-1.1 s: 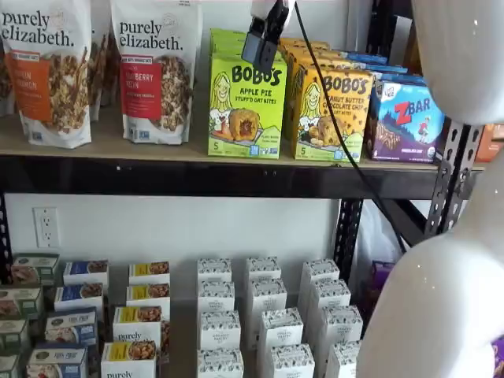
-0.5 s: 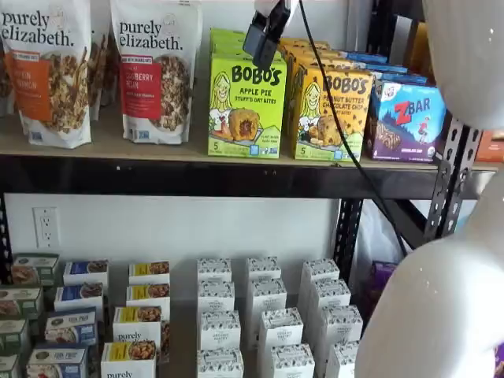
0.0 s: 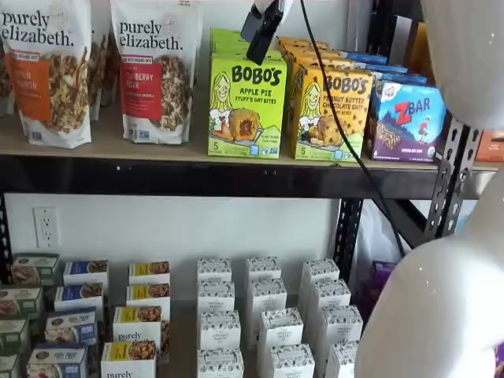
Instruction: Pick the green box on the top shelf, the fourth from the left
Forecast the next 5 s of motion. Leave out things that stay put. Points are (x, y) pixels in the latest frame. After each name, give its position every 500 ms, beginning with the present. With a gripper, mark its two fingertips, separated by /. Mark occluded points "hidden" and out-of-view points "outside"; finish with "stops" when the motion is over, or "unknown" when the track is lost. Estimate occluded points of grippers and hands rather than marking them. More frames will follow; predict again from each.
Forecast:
robot gripper: (254, 62)/(247, 39) (263, 72)/(254, 51) (264, 77)/(256, 56) (266, 82)/(258, 61) (267, 87)/(259, 66) (265, 88)/(261, 68) (264, 88)/(261, 70) (266, 88)/(262, 73) (267, 89)/(263, 77) stops

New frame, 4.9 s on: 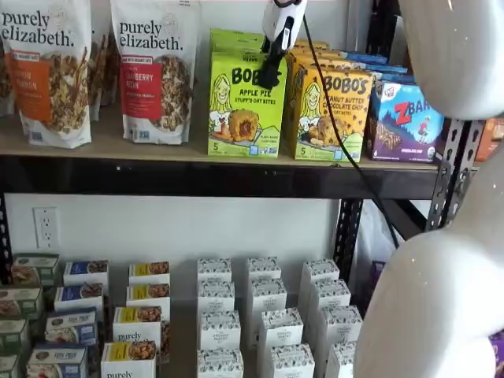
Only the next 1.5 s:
green Bobo's apple pie box: (247, 105) (247, 104) (251, 101) (258, 100)
robot gripper: (265, 87)/(263, 80) (265, 87)/(264, 80) (270, 83)/(268, 76) (280, 80)/(278, 72)

